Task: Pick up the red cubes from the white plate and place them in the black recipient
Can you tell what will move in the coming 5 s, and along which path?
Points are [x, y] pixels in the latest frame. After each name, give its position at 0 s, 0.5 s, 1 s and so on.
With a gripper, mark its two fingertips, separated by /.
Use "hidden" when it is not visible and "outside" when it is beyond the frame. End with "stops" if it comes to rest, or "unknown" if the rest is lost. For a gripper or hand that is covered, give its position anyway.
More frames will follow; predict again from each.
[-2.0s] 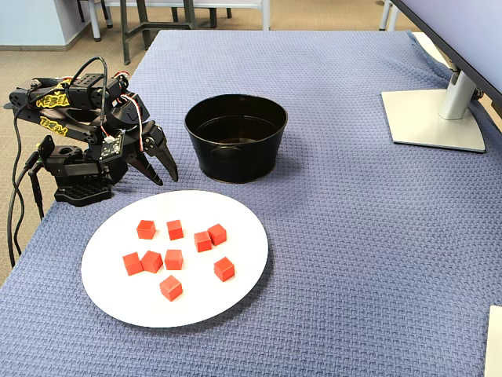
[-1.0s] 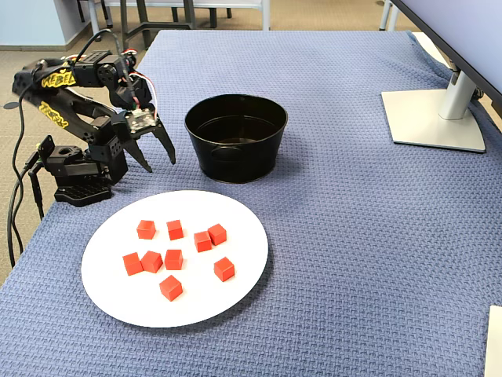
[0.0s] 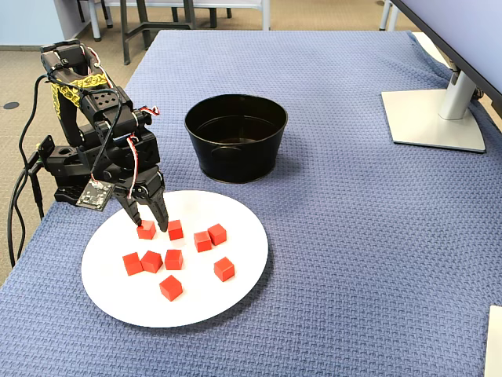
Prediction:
red cube: [146, 229] [147, 229] [145, 229] [140, 229] [149, 174] [205, 117] [224, 139] [231, 148] stops
gripper: [142, 228]/[155, 231] [139, 211]/[153, 214] [133, 226]/[148, 227] [135, 235]/[141, 235] [145, 186]/[148, 186] [201, 124]/[203, 123] [212, 85]/[219, 79] [174, 119]/[192, 109] [163, 201]/[179, 197] [163, 229]/[180, 222] [168, 237]/[188, 230]

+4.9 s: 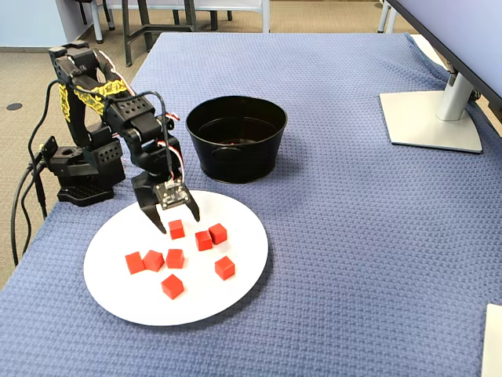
red cube: [175, 229] [174, 229] [196, 158] [225, 122] [249, 134] [251, 139] [254, 143] stops
red cube: [173, 259] [173, 259] [173, 259] [173, 259] [173, 259] [173, 259] [173, 259] [173, 260] [173, 261] [173, 265] [173, 270]
gripper: [167, 236]/[188, 228] [170, 237]/[174, 236] [170, 178]/[173, 177] [230, 106]/[232, 104] [211, 126]/[232, 110] [173, 210]/[197, 203] [151, 233]/[170, 230] [149, 242]/[163, 241] [148, 251]/[161, 253] [153, 256]/[165, 258] [151, 261]/[162, 263]

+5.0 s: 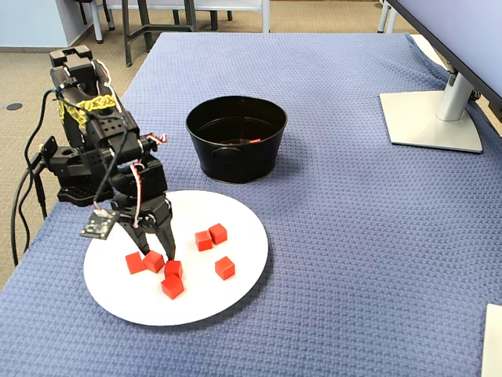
red cube: [154, 262] [151, 262] [152, 251] [189, 177] [227, 103] [235, 127] [241, 147] stops
red cube: [133, 264] [133, 264] [130, 262] [130, 262] [130, 262] [130, 262] [130, 262] [130, 262] [130, 262] [132, 261] [141, 243]
gripper: [151, 261]/[162, 263] [150, 261]/[153, 262] [148, 255]/[151, 256] [185, 164]/[188, 163] [224, 104]/[226, 103] [212, 125]/[238, 110] [143, 205]/[161, 197] [122, 253]/[141, 244] [122, 260]/[144, 253] [120, 270]/[143, 262] [122, 269]/[125, 268]

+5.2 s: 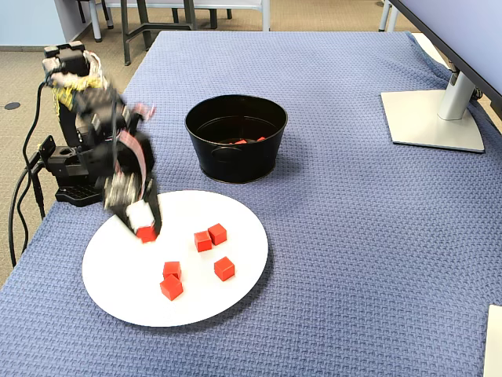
red cube: [146, 232] [206, 129] [220, 135] [229, 139] stops
red cube: [224, 269] [224, 269] [224, 269] [224, 269] [224, 269] [224, 269] [224, 269] [224, 269] [223, 270] [223, 253] [221, 190]
gripper: [139, 246]/[142, 245] [201, 141]/[203, 140] [237, 99]/[252, 84] [194, 182]/[214, 175] [178, 240]/[201, 234] [196, 263]/[221, 253] [214, 275]/[235, 262] [219, 279]/[237, 265] [217, 285]/[229, 275] [220, 281]/[223, 280] [207, 204]/[210, 203]

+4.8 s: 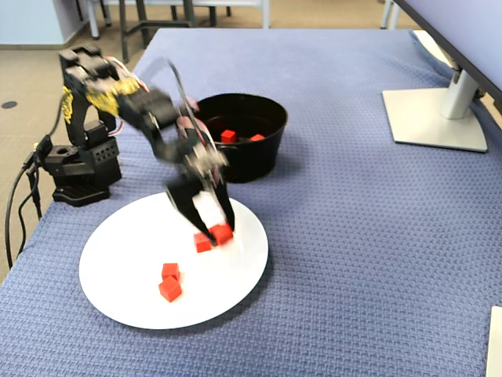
red cube: [223, 234] [219, 125] [242, 138] [235, 144] [231, 148] stops
gripper: [222, 251]/[225, 250] [218, 135]/[221, 133] [234, 101]/[249, 83] [209, 181]/[241, 165] [182, 241]/[210, 230] [147, 289]/[175, 279] [145, 305]/[171, 297] [152, 304]/[178, 294] [148, 296]/[172, 291] [137, 299]/[156, 298] [148, 301]/[167, 301]

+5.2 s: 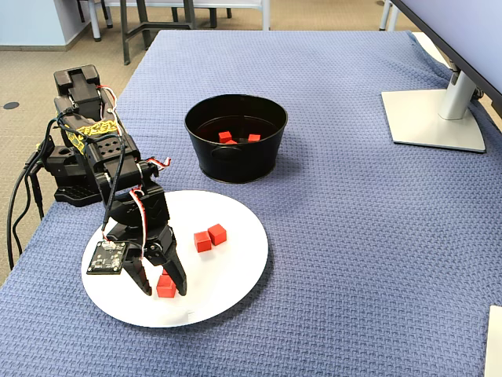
red cube: [166, 286] [166, 286] [160, 286] [165, 238] [226, 144] hidden hidden hidden hidden hidden hidden
gripper: [153, 298]/[171, 298] [157, 295]/[173, 295] [156, 293]/[160, 293] [158, 268]/[161, 268] [230, 145]/[233, 144] [236, 115]/[243, 109] [213, 199]/[246, 184] [158, 267]/[184, 264] [149, 286]/[174, 289] [158, 275]/[179, 278] [162, 278]/[165, 278]

